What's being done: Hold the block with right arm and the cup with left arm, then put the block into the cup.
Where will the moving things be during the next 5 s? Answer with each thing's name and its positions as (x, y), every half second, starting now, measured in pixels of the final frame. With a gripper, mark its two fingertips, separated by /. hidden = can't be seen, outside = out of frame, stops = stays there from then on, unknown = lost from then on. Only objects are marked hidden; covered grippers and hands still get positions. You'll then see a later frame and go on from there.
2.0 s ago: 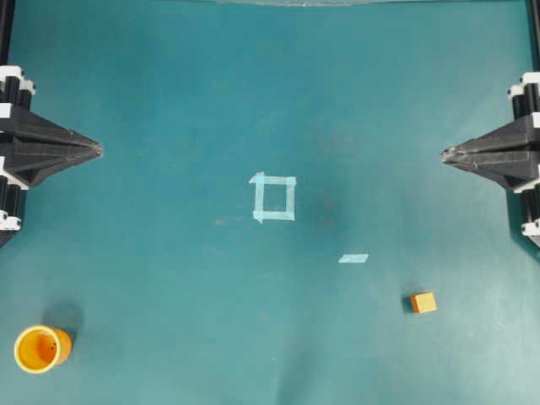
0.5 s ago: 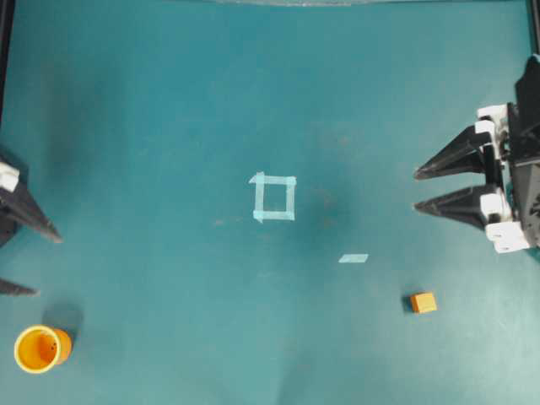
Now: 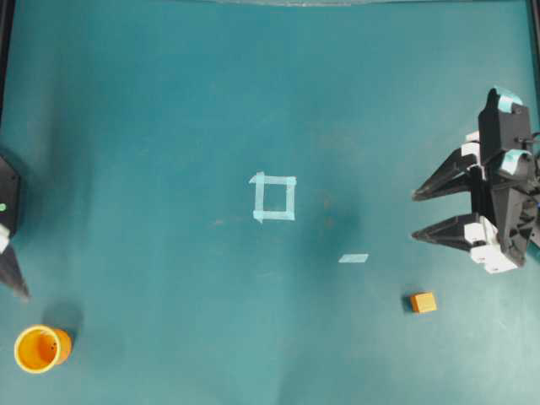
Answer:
orange cup: (42, 348) (42, 348) (46, 353) (50, 357) (55, 359) (113, 291) (164, 260) (210, 243) (256, 225) stops
small orange block: (424, 302) (424, 302) (424, 302) (424, 302) (424, 302) (424, 302) hidden hidden hidden (341, 259) (290, 211)
robot's left gripper: (36, 292)/outside (37, 324)/outside (49, 318)/(24, 375) (64, 334)/(41, 391) (73, 345)/(53, 396) (116, 278)/(114, 325) (210, 231)/(205, 279) (264, 215)/(259, 263) (269, 211)/(265, 259) stops
robot's right gripper: (417, 246)/(417, 190) (417, 250)/(418, 194) (412, 252)/(412, 197) (411, 253)/(411, 198) (411, 252)/(411, 197) (436, 283)/(432, 226) (439, 313)/(431, 259) (434, 327)/(423, 273) (429, 323)/(421, 286) (337, 275)/(334, 234) (278, 239)/(277, 196)

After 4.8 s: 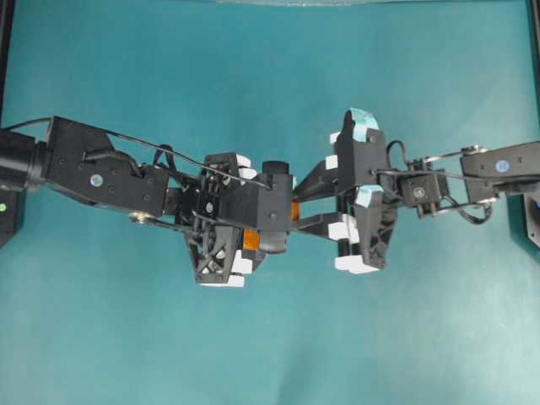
orange cup: (256, 225) (264, 219) stops
robot's left gripper: (269, 211)/(265, 259) (275, 205)/(272, 253) stops
robot's right gripper: (289, 238)/(288, 195) (271, 240)/(271, 196) (276, 246)/(276, 188) (277, 245)/(277, 188) (277, 245)/(277, 188) (279, 244)/(280, 187) (272, 247)/(271, 189) (271, 248)/(270, 189) (300, 244)/(298, 186) (364, 223)/(362, 162) (395, 203)/(393, 139)

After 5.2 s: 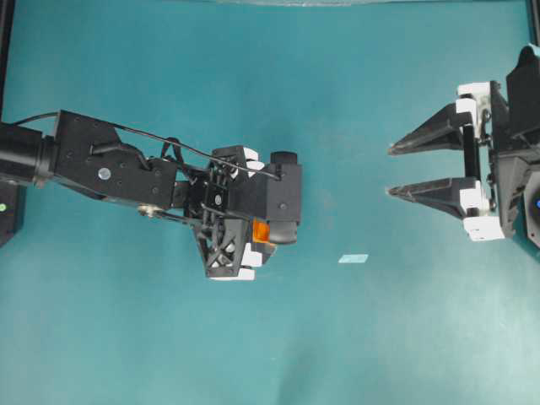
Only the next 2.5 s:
robot's right gripper: (394, 203)/(393, 140) (388, 205)/(388, 143) (367, 207)/(368, 146) (369, 204)/(373, 144) (364, 203)/(369, 142) (360, 204)/(359, 139)

